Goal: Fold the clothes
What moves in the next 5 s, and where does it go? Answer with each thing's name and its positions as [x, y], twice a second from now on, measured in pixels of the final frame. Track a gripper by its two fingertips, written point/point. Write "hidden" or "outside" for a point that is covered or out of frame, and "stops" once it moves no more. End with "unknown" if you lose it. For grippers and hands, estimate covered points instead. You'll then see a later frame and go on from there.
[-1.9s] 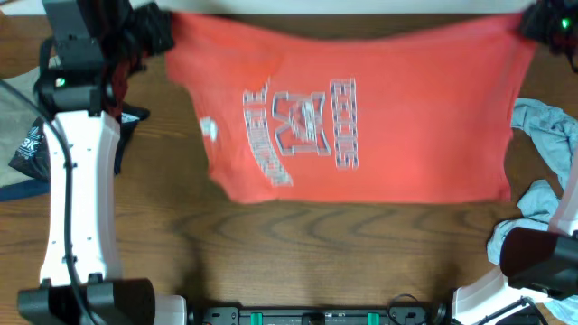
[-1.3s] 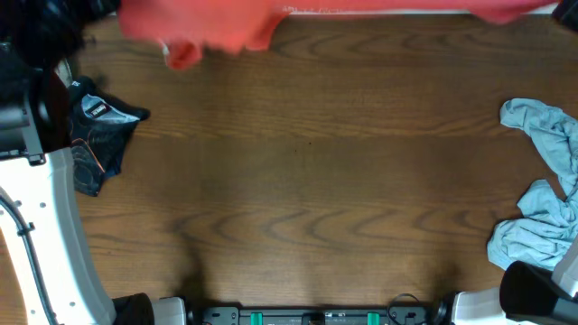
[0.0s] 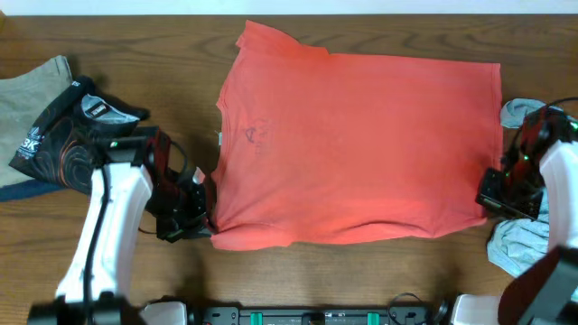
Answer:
red t-shirt: [352, 144] [352, 133] [351, 122] [350, 116] [350, 116] [350, 116] [347, 125] [338, 145] [336, 155] stops
robot's left gripper: [215, 231]/[215, 231] [207, 148]/[208, 147] [216, 120]/[235, 108] [217, 159]/[238, 146] [211, 157]/[232, 147] [211, 169]/[228, 161] [217, 162]/[222, 160] [184, 198]/[185, 198] [175, 225]/[185, 219] [176, 197]/[188, 190] [245, 198]/[263, 201]
robot's right gripper: [486, 215]/[486, 215] [496, 184]/[496, 184] [479, 135]/[510, 155] [473, 171]/[506, 190] [467, 185]/[492, 201] [475, 190]/[482, 195] [475, 190]/[482, 195] [477, 196]/[484, 200] [469, 205]/[491, 218] [479, 181]/[508, 198] [470, 178]/[503, 198]

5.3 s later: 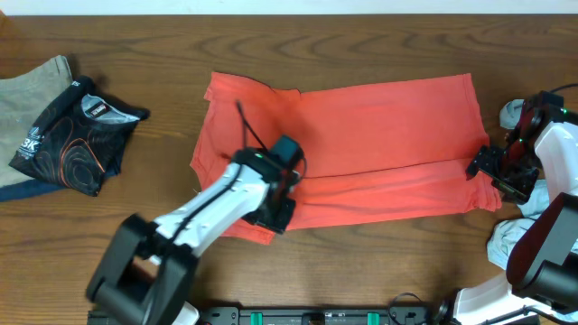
robot's left gripper: [268, 223]/[284, 232] [269, 233]/[284, 242] [270, 237]/[273, 239] [268, 208]/[269, 208] [259, 144]/[282, 155] [242, 178]/[267, 185] [247, 196]/[272, 200] [252, 193]/[261, 194] [235, 120]/[251, 120] [222, 160]/[247, 158] [222, 188]/[243, 187]
robot's right gripper: [470, 179]/[502, 199] [469, 179]/[502, 199] [469, 180]/[502, 199] [469, 180]/[502, 199] [469, 180]/[502, 199] [470, 177]/[503, 196] [469, 177]/[503, 197] [469, 177]/[503, 197] [469, 177]/[503, 197] [472, 168]/[505, 188] [477, 158]/[504, 175]

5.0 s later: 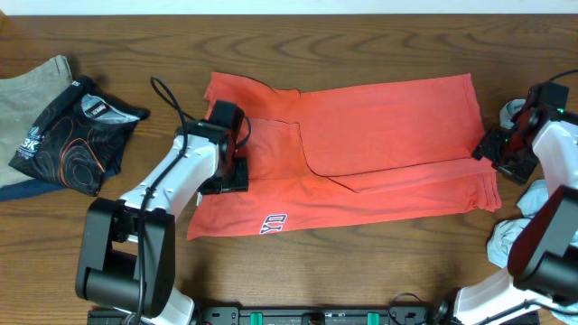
red t-shirt: [338, 155] [338, 155] [338, 155] [340, 155] [344, 156] [350, 156] stops
robot's left gripper: [222, 188]/[243, 187] [222, 195]/[242, 194] [222, 195]/[242, 194] [222, 195]/[243, 194] [222, 195]/[243, 194] [222, 195]/[243, 194] [222, 195]/[242, 194] [222, 195]/[243, 194] [229, 195]/[245, 194] [259, 177]/[275, 178] [288, 191]/[304, 195]
robot's right gripper: [477, 158]/[504, 175] [486, 164]/[506, 178] [484, 164]/[499, 175] [491, 166]/[491, 166] [510, 162]/[511, 163] [509, 161]/[514, 165] [514, 155]/[515, 156] [508, 154]/[515, 162] [506, 162]/[517, 174] stops

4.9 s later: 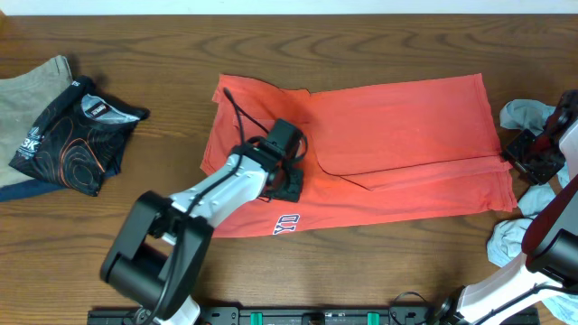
robot's left gripper: [286, 191]/[302, 194] [286, 192]/[301, 196] [285, 192]/[300, 194] [285, 192]/[300, 194] [285, 192]/[300, 194] [285, 192]/[300, 194] [285, 192]/[300, 194] [281, 191]/[297, 193] [276, 188]/[292, 190] [301, 172]/[321, 179] [350, 187]/[371, 200]
robot's right gripper: [506, 162]/[520, 176] [506, 161]/[521, 175] [502, 165]/[514, 177] [505, 162]/[515, 172] [508, 160]/[508, 160] [505, 136]/[505, 136] [510, 131]/[516, 140] [484, 159]/[485, 160] [471, 174]/[475, 177] [477, 180]/[481, 183] [477, 180]/[481, 183]

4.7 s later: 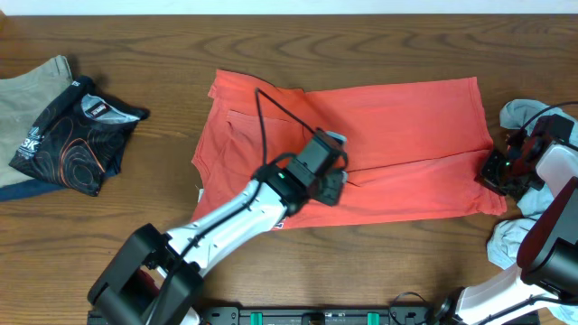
red t-shirt: [341, 154] [341, 154] [341, 154] [341, 154] [341, 154] [341, 154] [341, 154] [341, 157] [337, 173] [334, 190] [335, 190]
robot's left gripper: [326, 178]/[347, 188] [357, 202]/[376, 216] [363, 201]/[382, 215] [344, 158]/[365, 170] [314, 144]/[336, 153] [227, 154]/[254, 153] [193, 199]/[221, 190] [202, 208]/[212, 204] [204, 243]/[205, 243] [200, 252]/[203, 251] [179, 213]/[217, 196]
robot's right gripper: [477, 180]/[481, 183] [477, 180]/[481, 183] [476, 180]/[481, 183] [476, 180]/[481, 183] [476, 180]/[480, 183] [468, 176]/[476, 182] [485, 192]/[505, 207] [479, 213]/[489, 221] [481, 235]/[481, 235] [484, 245]/[484, 245] [478, 187]/[506, 214]

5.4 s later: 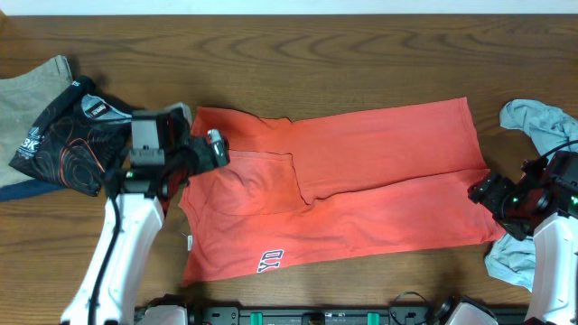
red t-shirt: [335, 190] [335, 190] [335, 190] [335, 190] [336, 191] [337, 191] [337, 191] [337, 192] [337, 193] [337, 203] [335, 217]
robot's left gripper: [191, 148]/[228, 140] [190, 106]/[224, 95] [207, 108]/[215, 105] [217, 118]/[218, 118] [219, 135]/[220, 134] [220, 141]/[220, 141] [220, 141]/[220, 141] [220, 141]/[220, 141] [219, 142]/[220, 142] [207, 160]/[208, 160] [201, 195]/[202, 195]
robot's right gripper: [471, 189]/[500, 215] [467, 196]/[495, 221] [468, 197]/[494, 220] [467, 199]/[492, 220] [464, 122]/[500, 135] [450, 87]/[482, 92] [447, 93]/[466, 97] [458, 99]/[458, 99] [476, 110]/[476, 110] [514, 133]/[514, 133] [512, 165]/[512, 165]

